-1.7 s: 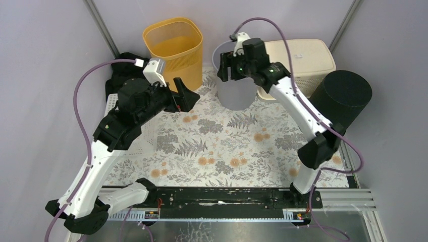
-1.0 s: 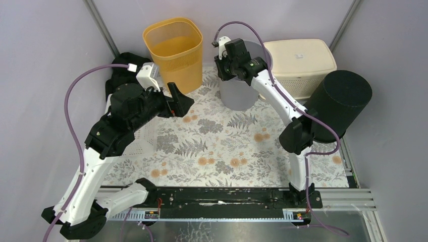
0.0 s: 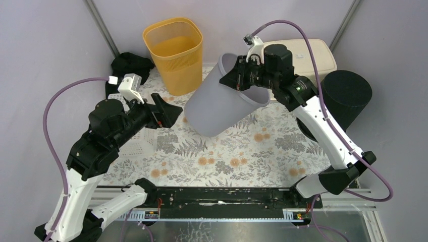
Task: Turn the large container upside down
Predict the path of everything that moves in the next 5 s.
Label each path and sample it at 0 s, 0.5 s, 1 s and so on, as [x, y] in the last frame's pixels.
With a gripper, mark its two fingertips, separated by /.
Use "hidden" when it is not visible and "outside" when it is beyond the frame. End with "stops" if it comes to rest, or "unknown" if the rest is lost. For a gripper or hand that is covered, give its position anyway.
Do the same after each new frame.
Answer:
gray round bin: [223, 96] [217, 113] [215, 122] [213, 129] [210, 137] [208, 141] [204, 143] [195, 138] [182, 127] [169, 116] [163, 111]
robot's left gripper: [162, 106]/[182, 107] [164, 113]/[183, 113] [172, 115]/[192, 113] [178, 116]/[196, 113] [179, 118]/[197, 114] [179, 118]/[197, 115] [179, 116]/[197, 113] [165, 104]/[184, 102] [160, 106]/[179, 104] stops
robot's right gripper: [221, 80]/[222, 80] [215, 92]/[215, 92] [221, 101]/[221, 102] [230, 127]/[236, 129] [224, 132]/[229, 135] [222, 136]/[226, 138] [221, 143]/[222, 143] [213, 130]/[213, 131] [201, 110]/[200, 112] [187, 100]/[187, 101] [182, 104]/[181, 105]

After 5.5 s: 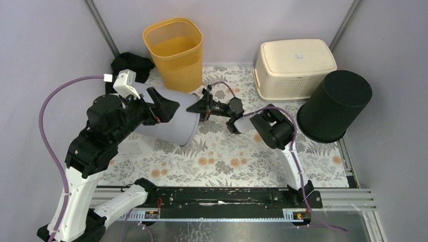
gray round bin: [165, 114] [169, 115] [178, 111] [188, 116] [193, 118] [194, 118] [193, 118] [193, 118] [195, 113] [209, 95] [226, 77]
robot's left gripper: [159, 104]/[178, 102] [159, 105]/[179, 103] [161, 106]/[180, 104] [162, 107]/[181, 105] [163, 108]/[183, 106] [162, 111]/[182, 108] [157, 117]/[176, 113] [154, 127]/[174, 122] [164, 135]/[182, 129] [182, 130]/[199, 125] [203, 110]/[218, 107]
robot's right gripper: [186, 109]/[184, 114] [196, 117]/[195, 123] [205, 125]/[205, 131] [214, 134]/[216, 141] [219, 137]/[224, 144] [225, 140]/[232, 145] [227, 140]/[234, 143] [227, 138]/[234, 142] [229, 135]/[237, 137] [234, 136]/[242, 138] [237, 138]/[245, 140]

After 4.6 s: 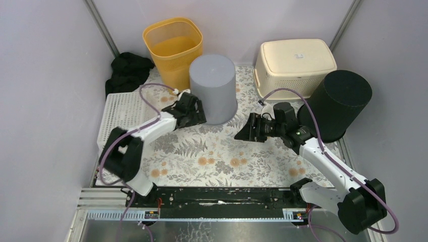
gray round bin: [213, 90] [231, 73] [235, 67] stops
yellow slotted basket: [176, 55] [176, 55] [176, 55] [176, 55] [176, 53] [174, 53] [175, 54] [176, 57] [175, 60] [175, 63] [177, 76]
robot's left gripper: [189, 123]/[204, 119] [207, 106]/[221, 103] [211, 93]/[225, 90] [182, 63]/[199, 55] [152, 63]/[166, 50] [148, 64]/[161, 50] [145, 64]/[155, 48] [146, 66]/[156, 51] [147, 73]/[153, 62] [149, 85]/[155, 79] [153, 88]/[154, 88]
robot's right gripper: [235, 137]/[243, 139] [237, 138]/[246, 140] [239, 139]/[247, 140] [237, 141]/[245, 143] [237, 140]/[245, 143] [237, 142]/[245, 144] [237, 142]/[245, 145] [236, 143]/[244, 145] stops

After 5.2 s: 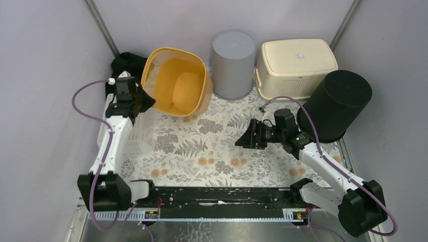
yellow slotted basket: [177, 83] [183, 97] [193, 107] [196, 104] [197, 108] [202, 117] [207, 124] stops
robot's left gripper: [153, 99]/[154, 98] [155, 112]/[156, 111] [163, 121]/[164, 120] [166, 120]/[167, 119] [165, 123]/[166, 122] [169, 127]/[170, 127] [171, 129]/[178, 126] [171, 118]/[186, 114] [176, 112]/[192, 109] [171, 129]/[189, 126] [193, 118]/[213, 117]
robot's right gripper: [235, 143]/[243, 146] [235, 137]/[243, 139] [238, 133]/[246, 134] [241, 129]/[250, 129] [241, 129]/[251, 129] [239, 128]/[249, 128] [239, 128]/[248, 128] [240, 128]/[249, 129] [240, 125]/[250, 126] [241, 126]/[250, 127] [249, 114]/[261, 114]

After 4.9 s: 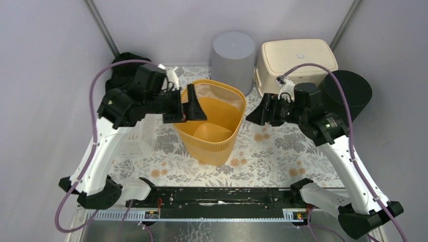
yellow slotted basket: [209, 122] [209, 122] [208, 122] [207, 122] [207, 122] [207, 122] [233, 125] [246, 122] [249, 130] stops
robot's left gripper: [187, 120]/[206, 118] [223, 118]/[246, 122] [229, 121]/[250, 127] [230, 125]/[243, 129] [233, 132]/[238, 134] [234, 130]/[235, 130] [245, 121]/[245, 121] [243, 121]/[244, 120] [232, 122]/[233, 121] [228, 134]/[231, 129] [225, 134]/[232, 128]
robot's right gripper: [247, 117]/[258, 118] [259, 107]/[276, 109] [264, 110]/[280, 111] [264, 110]/[280, 111] [264, 111]/[280, 111] [263, 112]/[279, 112] [263, 108]/[279, 109] [266, 102]/[281, 103] [260, 103]/[274, 105] [255, 101]/[268, 103] [252, 100]/[266, 103]

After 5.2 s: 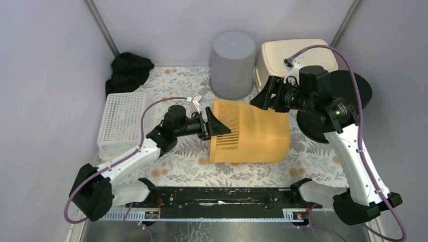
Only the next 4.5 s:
yellow slotted basket: [249, 132] [249, 134] [249, 133] [249, 132] [250, 131] [253, 131] [265, 128] [280, 128] [293, 126] [299, 127]
robot's left gripper: [224, 134]/[232, 130] [222, 135]/[231, 131] [225, 134]/[233, 130] [230, 135]/[233, 133] [233, 135]/[233, 135] [236, 132]/[236, 132] [242, 124]/[242, 124] [257, 126]/[257, 126] [271, 124]/[270, 123] [277, 123]/[277, 122]
robot's right gripper: [251, 101]/[265, 104] [251, 103]/[264, 105] [251, 105]/[265, 107] [252, 106]/[265, 108] [251, 106]/[264, 108] [254, 97]/[268, 98] [255, 95]/[269, 97] [257, 88]/[271, 90] stops

